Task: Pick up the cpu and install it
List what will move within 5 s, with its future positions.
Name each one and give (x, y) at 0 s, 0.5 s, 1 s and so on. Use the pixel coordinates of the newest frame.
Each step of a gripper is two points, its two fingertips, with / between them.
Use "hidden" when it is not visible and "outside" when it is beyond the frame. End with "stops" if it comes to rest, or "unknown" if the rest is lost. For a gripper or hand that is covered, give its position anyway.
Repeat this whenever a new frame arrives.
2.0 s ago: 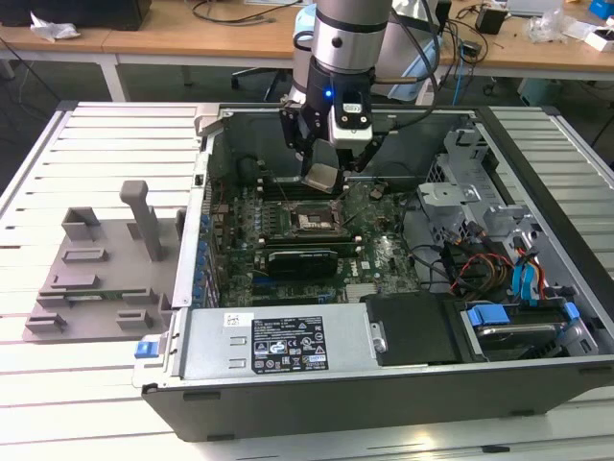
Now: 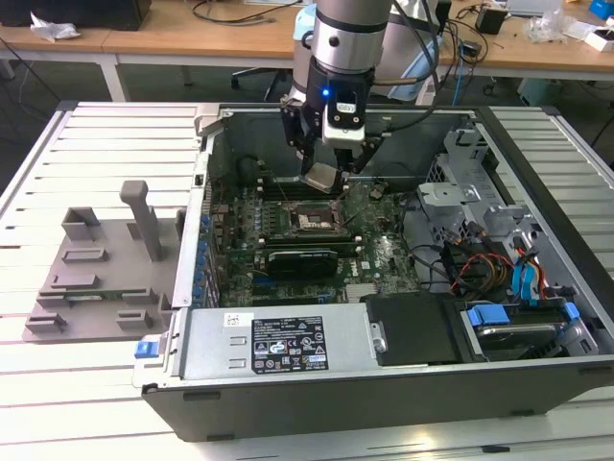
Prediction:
gripper: (335, 187)/(308, 175) (334, 188)/(309, 174) (334, 190)/(310, 176) (334, 193)/(310, 179) (332, 194)/(310, 178) (331, 194)/(311, 177) (330, 194)/(311, 177) (329, 194)/(311, 176) (327, 194)/(312, 175) stops

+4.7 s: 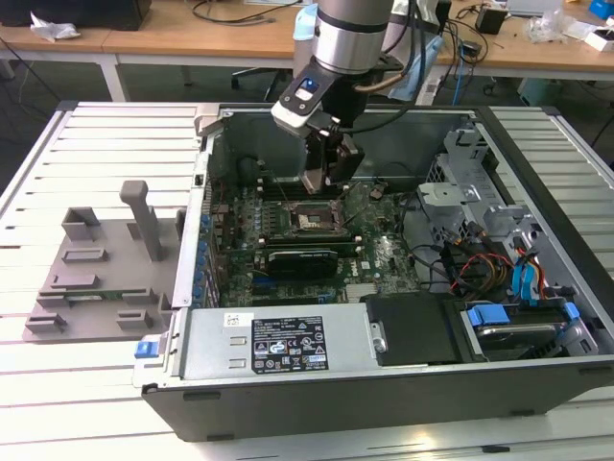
square silver CPU chip: (319, 181) (318, 181) (318, 180) (318, 180) (318, 180) (318, 181) (318, 181) (317, 183) (317, 186) (317, 191) (316, 195)
gripper: (325, 194)/(313, 175) (323, 194)/(313, 174) (322, 194)/(314, 174) (320, 194)/(315, 173) (320, 194)/(315, 173) (319, 194)/(315, 174) (319, 196)/(315, 175) (319, 197)/(315, 177) (319, 200)/(315, 179) (318, 205)/(314, 185) (318, 210)/(314, 190)

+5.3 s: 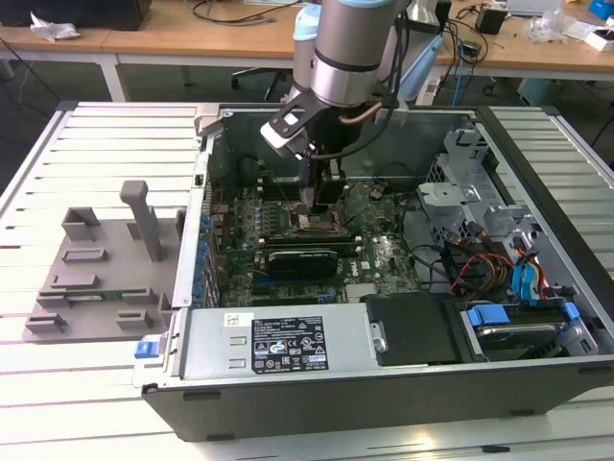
square silver CPU chip: (316, 198) (316, 202) (315, 206) (315, 208) (315, 211) stops
gripper: (318, 213)/(314, 193) (317, 217)/(313, 197) (317, 221)/(313, 201) (316, 223)/(313, 203) (316, 225)/(313, 205) (316, 227)/(313, 207) stops

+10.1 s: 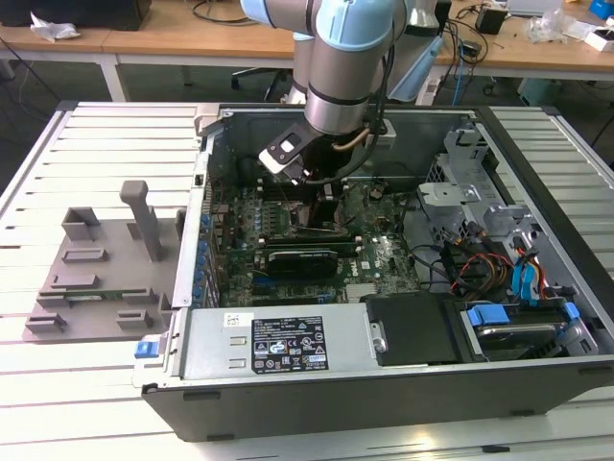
gripper: (313, 228)/(309, 206) (314, 222)/(309, 200) (314, 215)/(310, 200) (313, 204)/(312, 202) (313, 197)/(313, 197) (314, 189)/(314, 188) (315, 179)/(315, 179) (315, 179)/(315, 179) (331, 179)/(331, 178) (343, 178)/(343, 178) (348, 178)/(348, 178)

